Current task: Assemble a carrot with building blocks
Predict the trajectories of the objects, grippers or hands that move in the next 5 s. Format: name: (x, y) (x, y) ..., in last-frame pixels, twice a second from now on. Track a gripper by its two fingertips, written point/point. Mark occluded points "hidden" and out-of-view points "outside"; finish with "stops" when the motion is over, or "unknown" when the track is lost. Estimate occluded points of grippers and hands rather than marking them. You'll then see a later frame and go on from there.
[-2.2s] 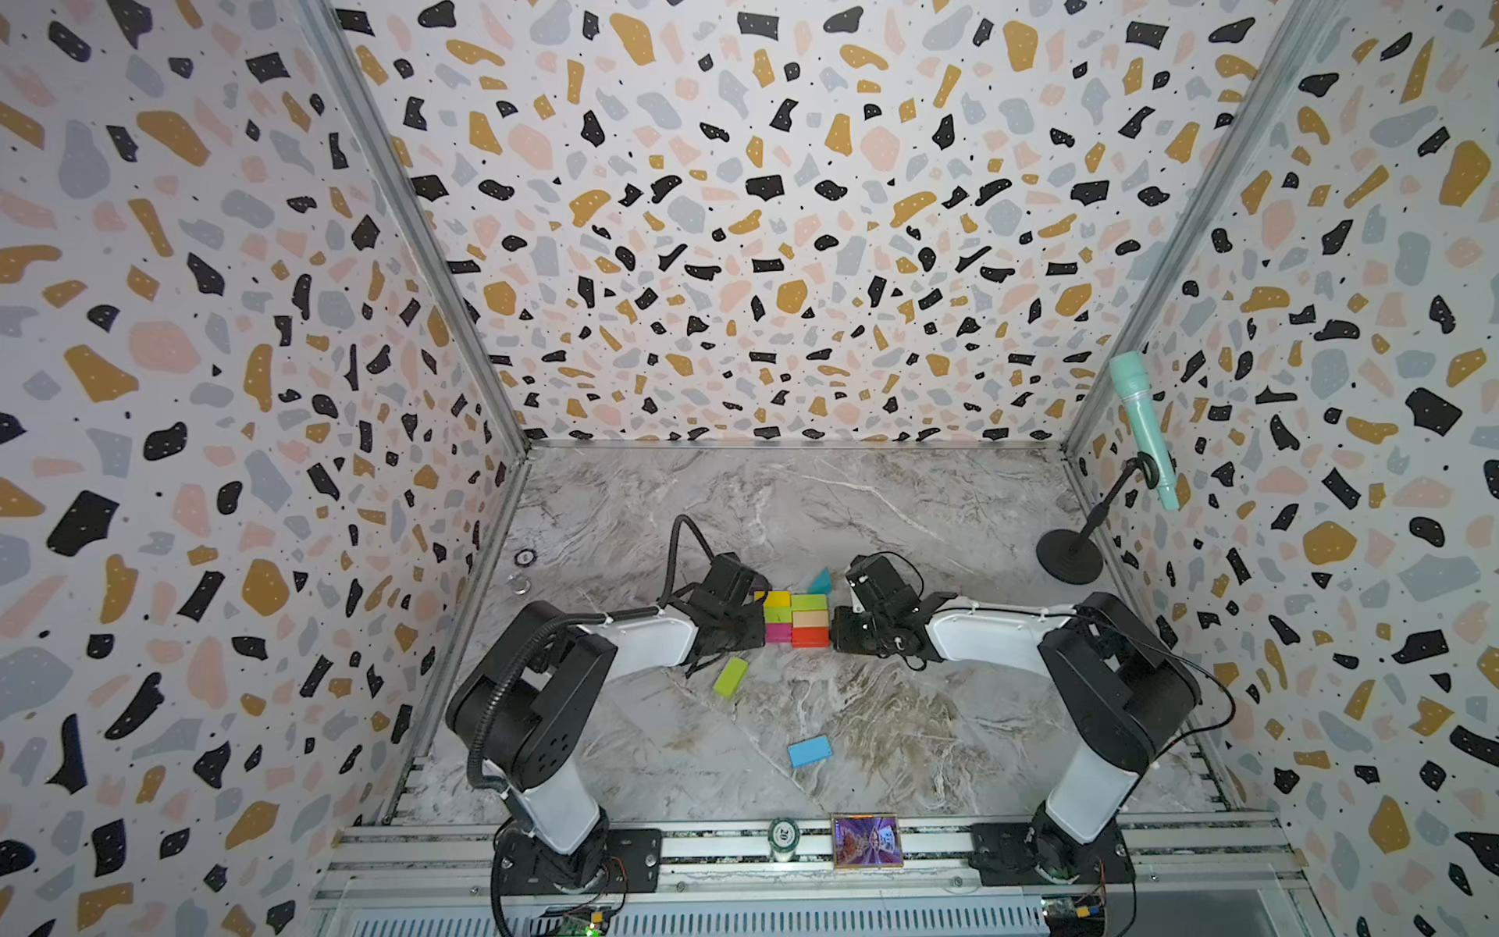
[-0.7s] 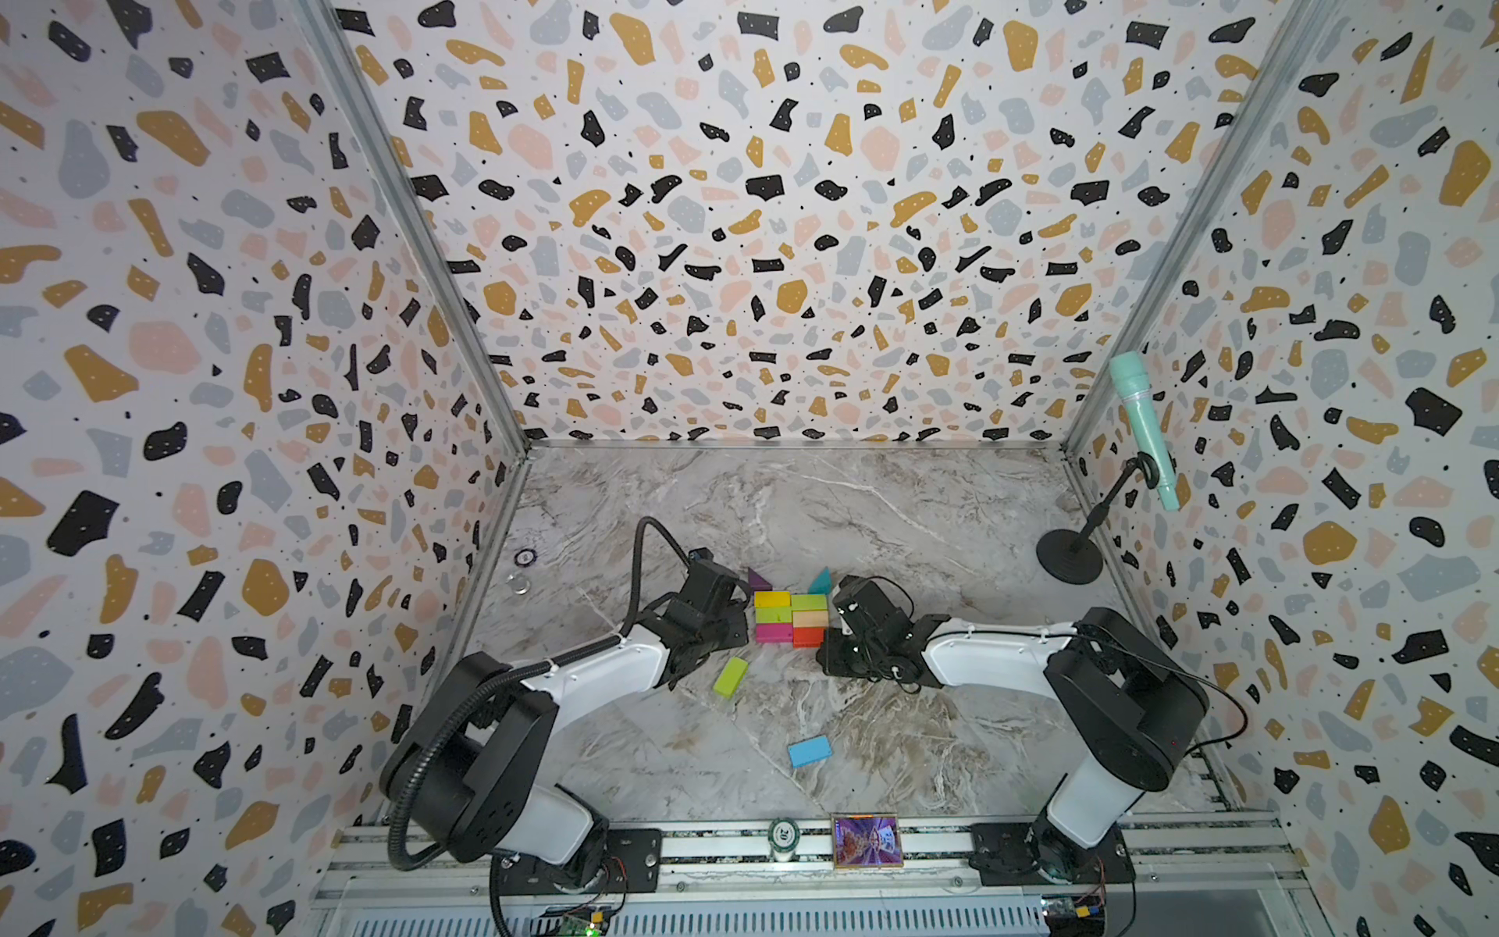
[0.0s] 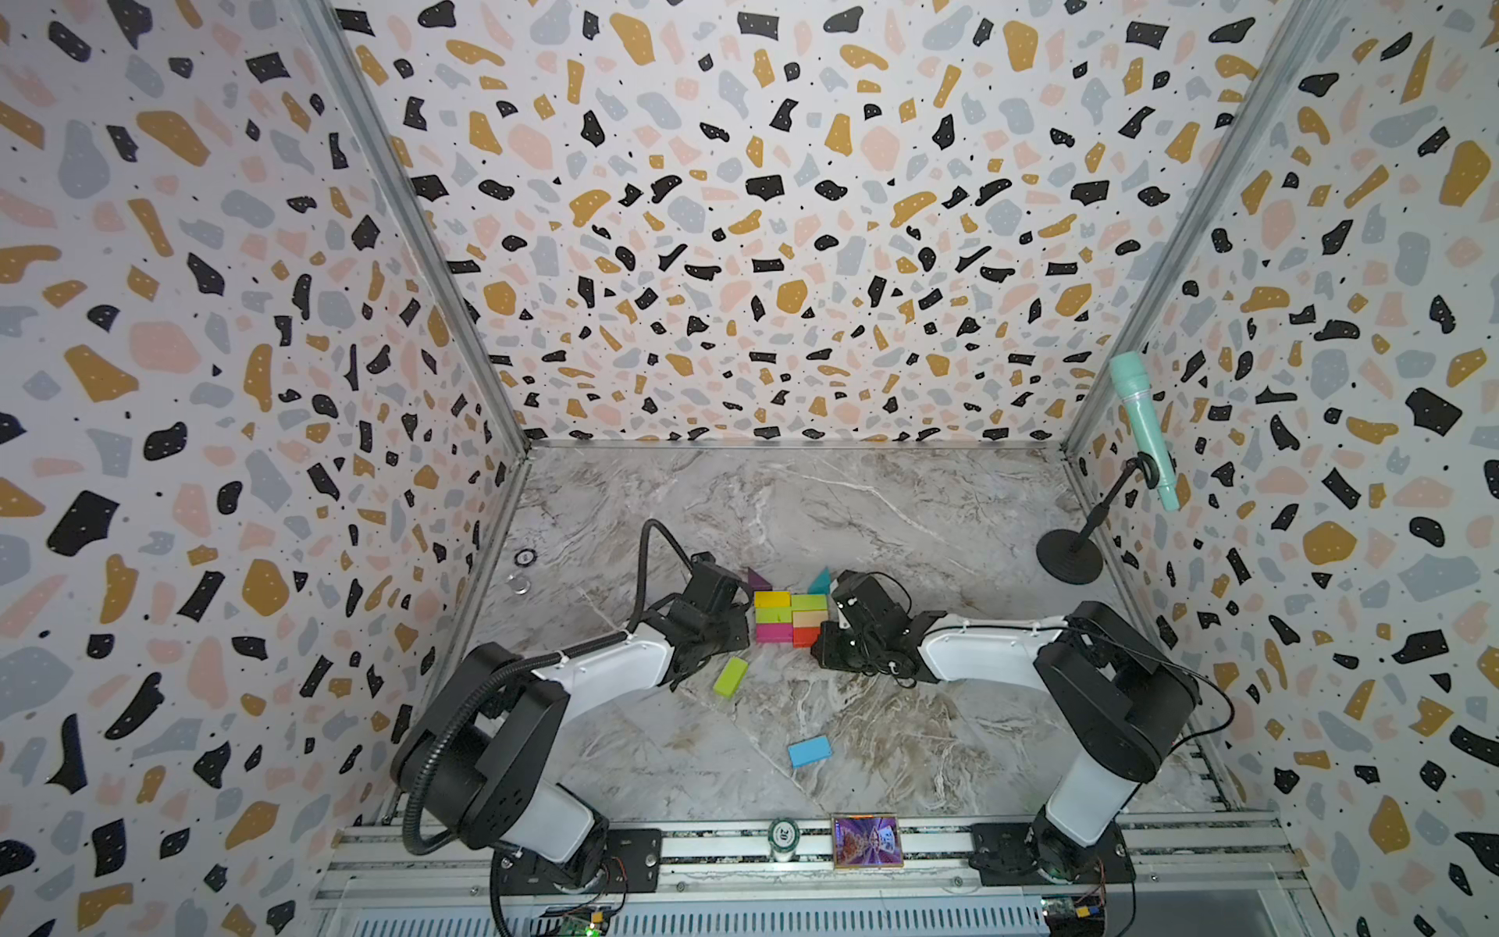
lime green rectangular block: (731, 677) (731, 677) (731, 677) (731, 677) (734, 681) (745, 686) (760, 687) (764, 681) (768, 676) stops
robot's left gripper: (731, 626)/(732, 626) (733, 626)/(734, 626) (735, 626)/(735, 626) (716, 634)/(738, 629) (688, 671)/(704, 667) (731, 674)/(744, 673) (715, 697)/(731, 696) (735, 706)/(750, 705) (732, 682)/(747, 681) stops
robot's right gripper: (812, 650)/(821, 651) (812, 649)/(821, 651) (809, 646)/(818, 647) (815, 647)/(832, 649) (833, 651)/(852, 654) (832, 651)/(849, 653) (833, 656)/(850, 659) (832, 661)/(848, 664) stops

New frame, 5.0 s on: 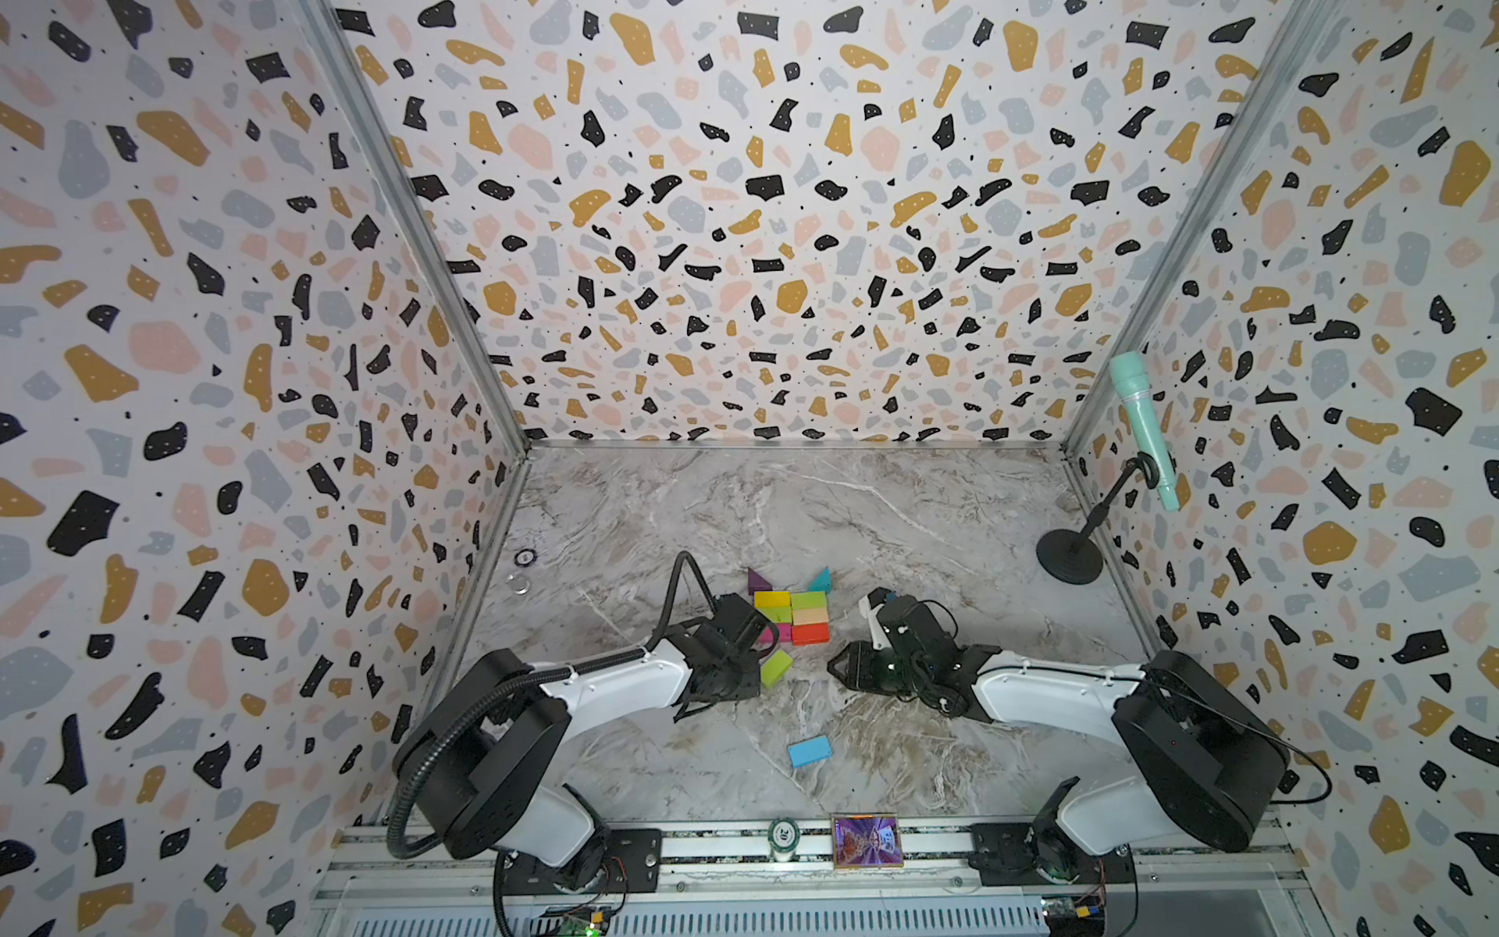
robot's left gripper: (732, 682)/(746, 681) (744, 675)/(758, 674) (749, 666)/(761, 665) (767, 653)/(777, 652) (783, 656)/(792, 657) (745, 643)/(754, 642) (730, 678)/(740, 677) (752, 670)/(761, 669) (766, 664)/(774, 663) (755, 660)/(762, 659) (751, 664)/(758, 663)
robot's right gripper: (829, 667)/(845, 670) (829, 666)/(845, 670) (829, 670)/(844, 672) (826, 685)/(835, 686) (826, 685)/(835, 685) (796, 697)/(804, 697) (774, 691)/(782, 691) (788, 669)/(795, 669) stops

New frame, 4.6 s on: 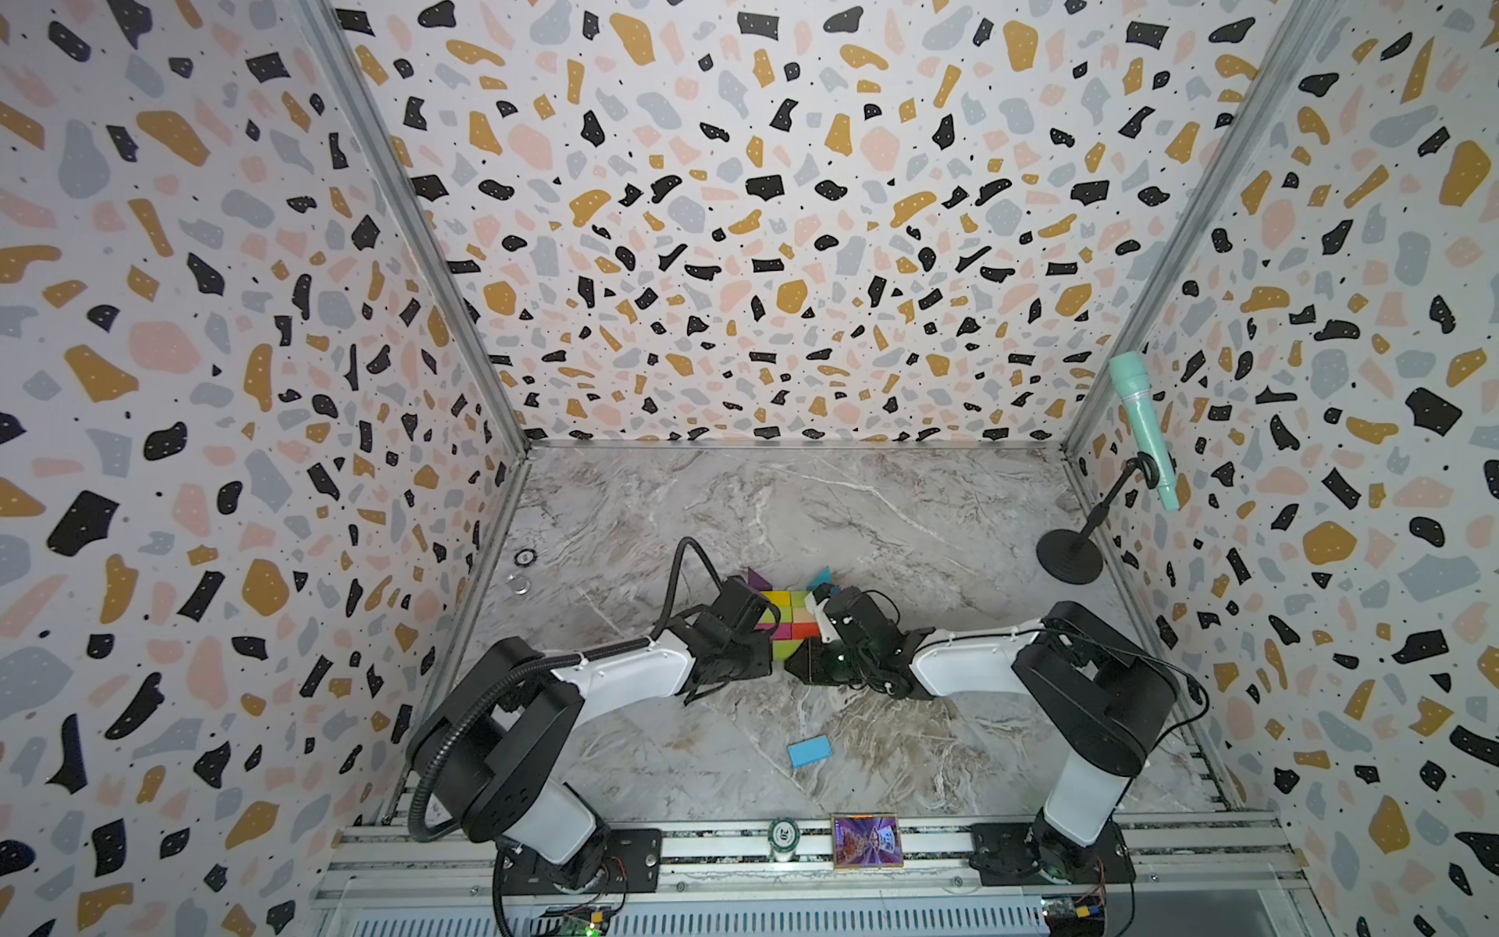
light blue rectangular block: (810, 752) (810, 752) (810, 752) (809, 752) (806, 752) hidden hidden (778, 676) (780, 673) stops
robot's left gripper: (754, 659)/(762, 658) (751, 665)/(758, 664) (744, 656)/(757, 654) (719, 631)/(740, 625) (703, 655)/(723, 649) (705, 663)/(724, 658) (712, 670)/(725, 667) (732, 701)/(736, 700) (751, 688)/(755, 688) (759, 680)/(762, 680) (764, 675)/(768, 674)
robot's right gripper: (787, 665)/(794, 666) (786, 663)/(793, 664) (786, 666)/(802, 666) (808, 712)/(838, 704) (807, 793)/(828, 784) (793, 741)/(812, 737) (777, 699)/(794, 694) (777, 686)/(794, 683) stops

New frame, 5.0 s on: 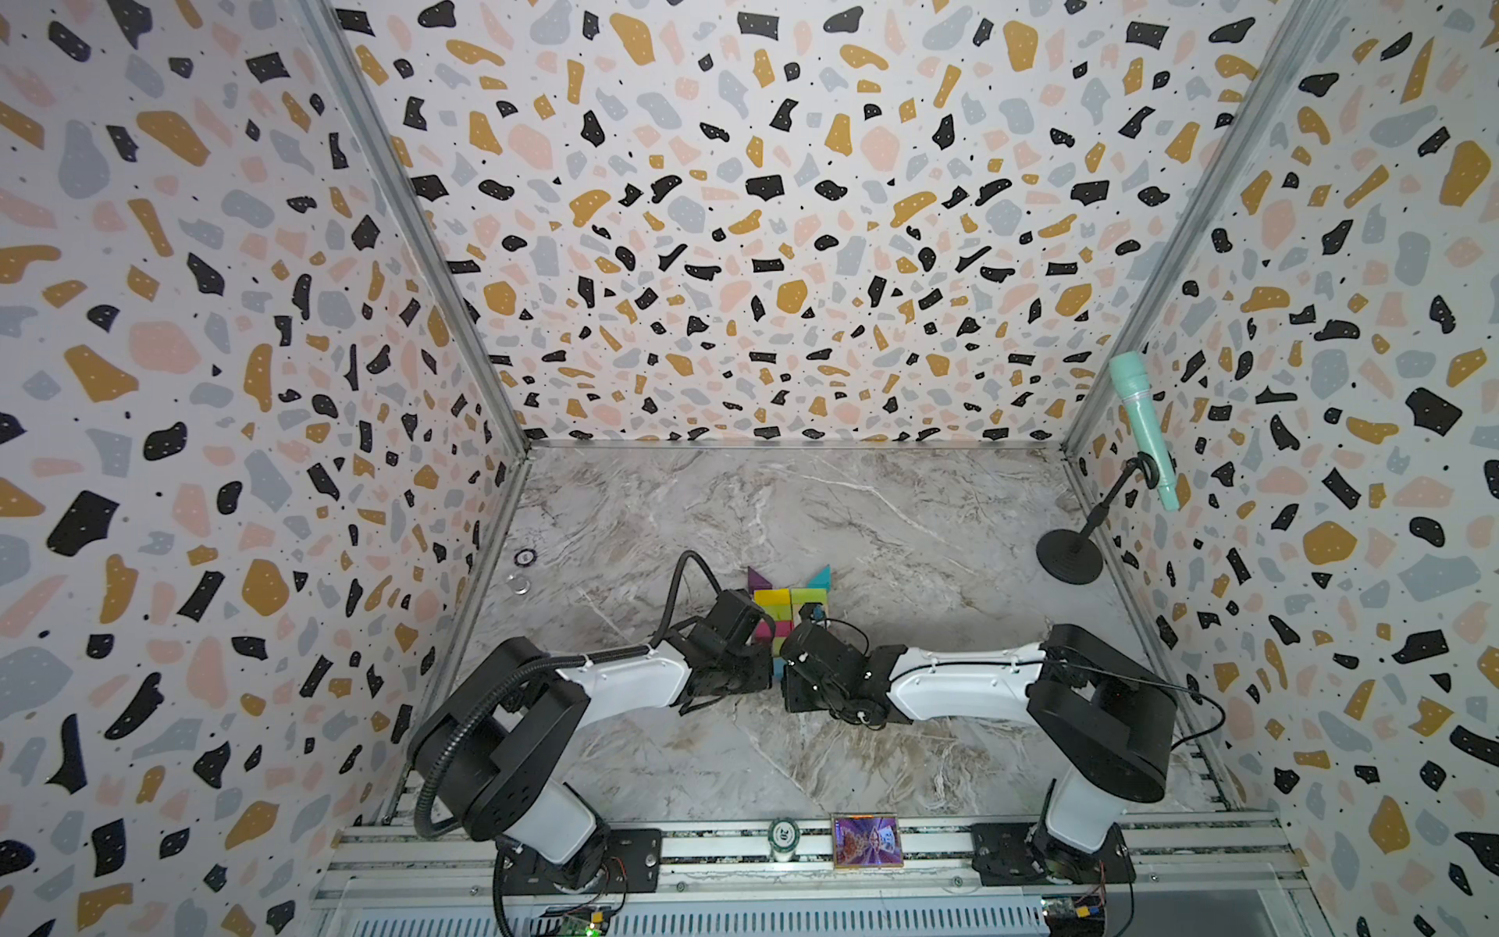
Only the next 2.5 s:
robot's left gripper: (764, 675)/(768, 674) (766, 673)/(769, 673) (735, 642)/(765, 639) (570, 584)/(635, 563) (543, 617)/(604, 597) (553, 596)/(615, 579)
robot's right gripper: (783, 685)/(800, 684) (784, 684)/(800, 684) (803, 679)/(844, 678) (1003, 597)/(1061, 619) (998, 581)/(1057, 593) (973, 575)/(1032, 577)

